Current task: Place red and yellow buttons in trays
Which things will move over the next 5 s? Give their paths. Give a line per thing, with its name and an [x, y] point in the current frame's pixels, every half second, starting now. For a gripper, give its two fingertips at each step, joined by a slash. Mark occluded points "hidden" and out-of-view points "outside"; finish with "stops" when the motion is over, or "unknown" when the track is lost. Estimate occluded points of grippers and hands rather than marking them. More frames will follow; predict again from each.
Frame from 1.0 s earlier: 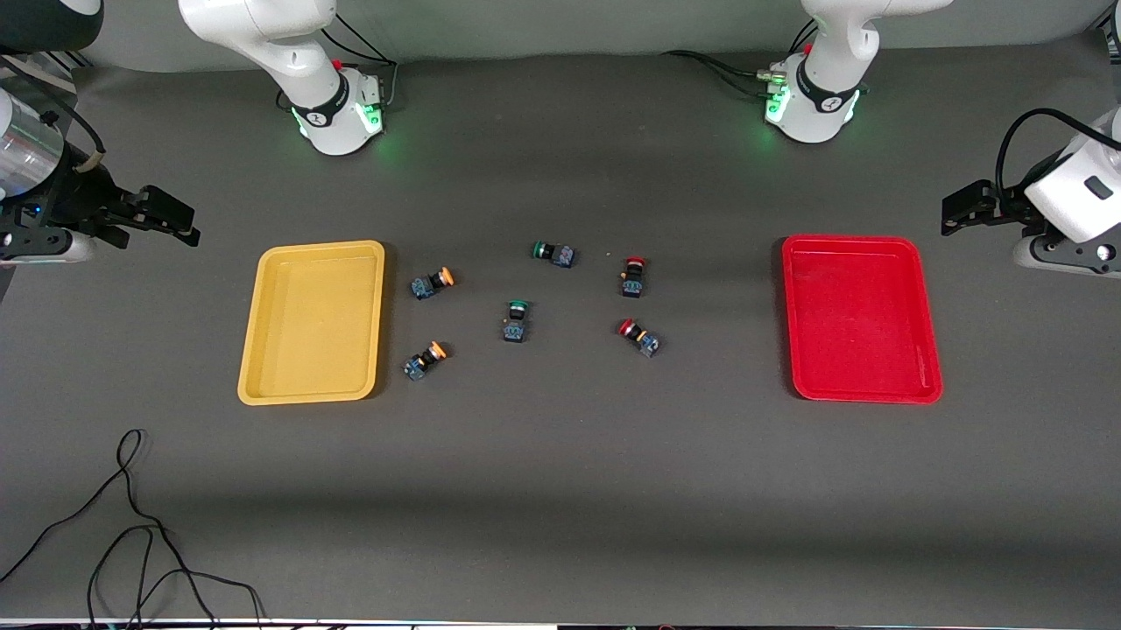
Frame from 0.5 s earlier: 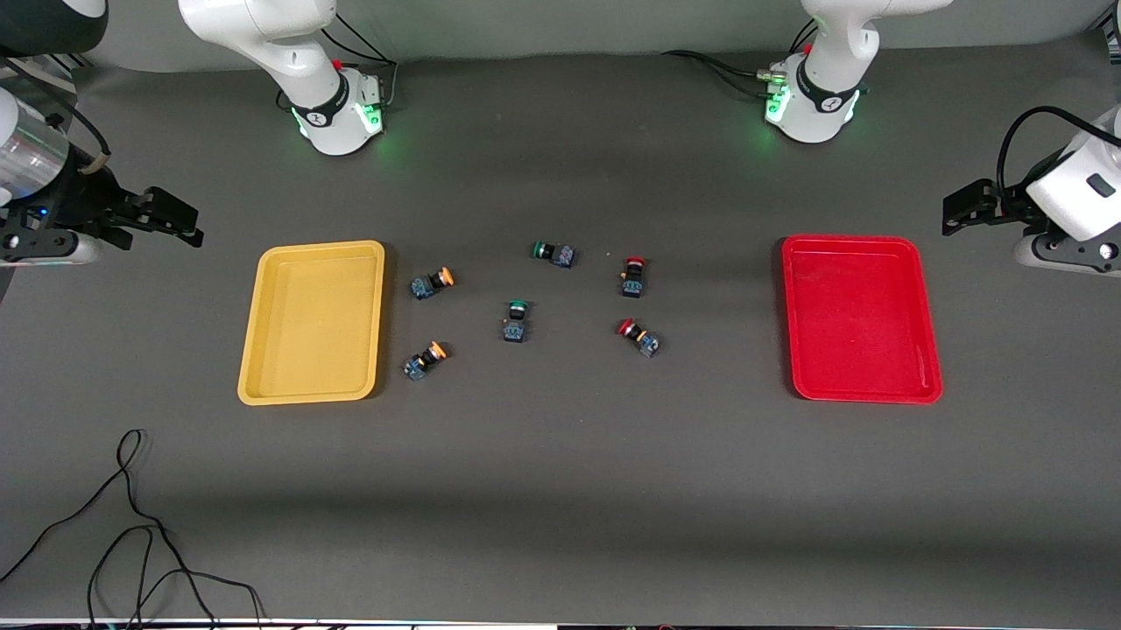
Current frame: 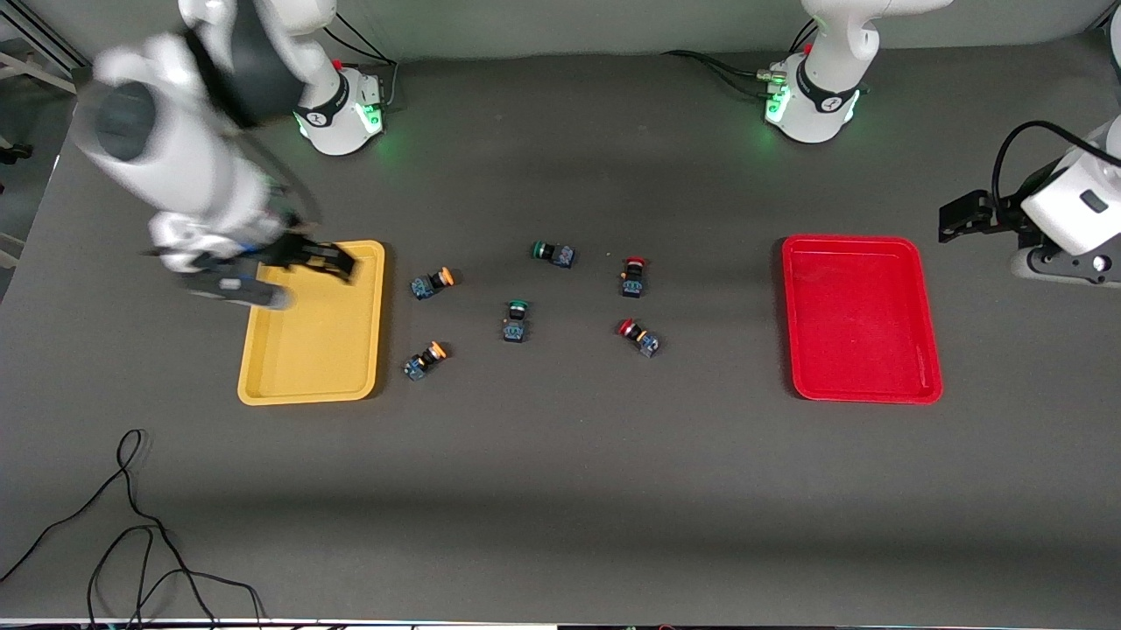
yellow push button: [431, 282] [431, 282] [431, 282] [430, 281] [413, 279] [349, 283] [340, 287] [331, 291] hidden hidden hidden
red push button: [632, 277] [632, 277] [632, 277] [632, 277] [632, 277] [632, 277] hidden hidden hidden [835, 319] [835, 319]
robot's left gripper: [943, 237]/[1017, 244] [895, 249]/[965, 252] [736, 216]/[798, 220] [629, 204]/[684, 209] [611, 250]/[657, 253] [608, 265]/[650, 268] [620, 278]/[638, 278] [660, 290]/[679, 288] [798, 291]/[817, 291] [826, 312]/[845, 314] [847, 308]/[891, 311]
robot's right gripper: [296, 268]/[351, 280] [383, 276]/[421, 300] [406, 275]/[436, 302] [418, 276]/[439, 297] [410, 274]/[424, 287] [324, 280]/[339, 293] [315, 287]/[332, 300] [291, 293]/[326, 320] [370, 328]/[401, 362] [398, 346]/[423, 377] [409, 357]/[418, 368]

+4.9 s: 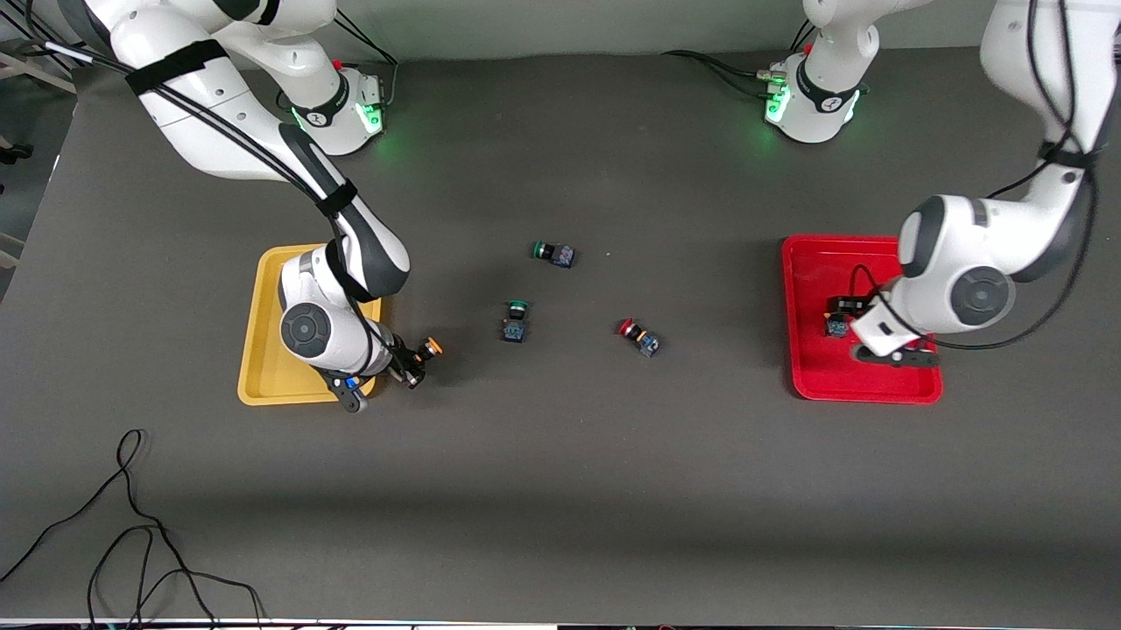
yellow push button: [420, 355] [386, 338] [307, 347] [312, 353] stops
red push button: [639, 336] [639, 336] [639, 336] hidden hidden hidden [854, 288] [876, 306] [886, 315] stops
robot's left gripper: [836, 309]/[878, 312] [805, 321]/[851, 315] [645, 332]/[689, 309] [625, 363]/[661, 338] [632, 358]/[646, 348] [682, 344]/[699, 337] [850, 307]/[868, 307] [883, 323]/[900, 324] [912, 309]/[963, 313] [985, 266]/[1052, 272] [974, 224]/[1053, 235]
robot's right gripper: [409, 356]/[419, 369] [376, 341]/[386, 354] [300, 347]/[312, 357] [290, 350]/[312, 368] [223, 316]/[266, 343] [149, 266]/[208, 272] [130, 249]/[193, 249] [134, 251]/[196, 251] [136, 252]/[198, 252] [125, 251]/[189, 251] [121, 249]/[184, 249]

